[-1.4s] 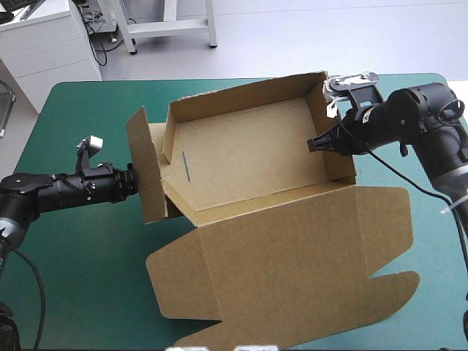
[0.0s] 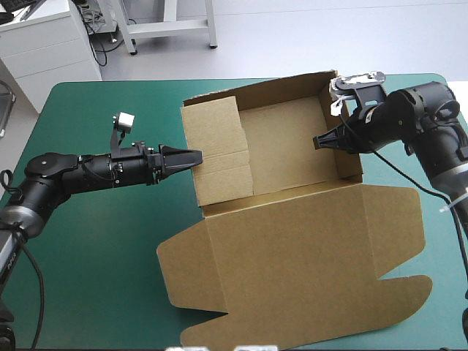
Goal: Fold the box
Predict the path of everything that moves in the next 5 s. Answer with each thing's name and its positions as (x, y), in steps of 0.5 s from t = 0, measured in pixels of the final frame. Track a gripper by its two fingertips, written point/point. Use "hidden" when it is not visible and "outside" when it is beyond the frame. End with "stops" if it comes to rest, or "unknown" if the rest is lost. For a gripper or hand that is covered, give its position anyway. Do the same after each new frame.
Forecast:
brown cardboard box: (291, 216) (287, 215) (284, 214) (292, 200) (290, 201) (274, 215) (268, 237) (261, 239) (263, 233) stops
left gripper: (202, 154)/(202, 160) (204, 156)/(204, 162) (206, 159)/(207, 165) (199, 151)/(192, 156) (200, 151)/(189, 156) (210, 145)/(199, 147) (213, 161)/(203, 162) (211, 163)/(201, 163) (213, 164)/(200, 162) (213, 131)/(198, 128) (181, 124)/(165, 120)
right gripper: (331, 143)/(340, 143) (324, 143)/(333, 142) (317, 143)/(327, 142) (327, 128)/(336, 127) (329, 129)/(339, 128) (329, 145)/(340, 145) (321, 162)/(331, 163) (315, 169)/(327, 169) (308, 172)/(333, 170) (306, 148)/(331, 145) (319, 140)/(344, 136)

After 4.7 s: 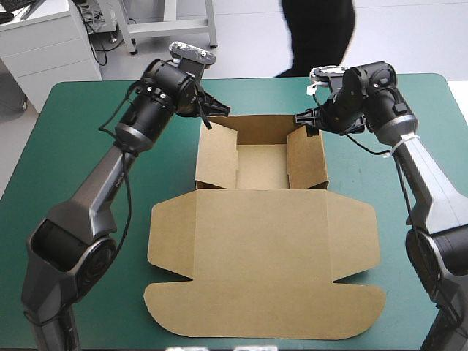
brown cardboard box: (263, 233) (263, 233) (263, 233) (263, 233) (288, 197) (395, 178) (417, 185) (416, 199) stops
left gripper: (208, 117)/(195, 113) (163, 134)/(145, 129) (120, 245)/(103, 221) (101, 306)/(85, 265) (98, 313)/(83, 269) (98, 313)/(83, 269) (98, 313)/(83, 269) (98, 313)/(83, 268) (98, 313)/(84, 268) (100, 312)/(87, 267) (102, 312)/(90, 265)
right gripper: (311, 133)/(336, 129) (323, 145)/(349, 141) (312, 156)/(337, 153) (304, 166)/(329, 163) (337, 133)/(349, 133) outside outside outside outside (395, 165)/(409, 140) (387, 228)/(403, 195)

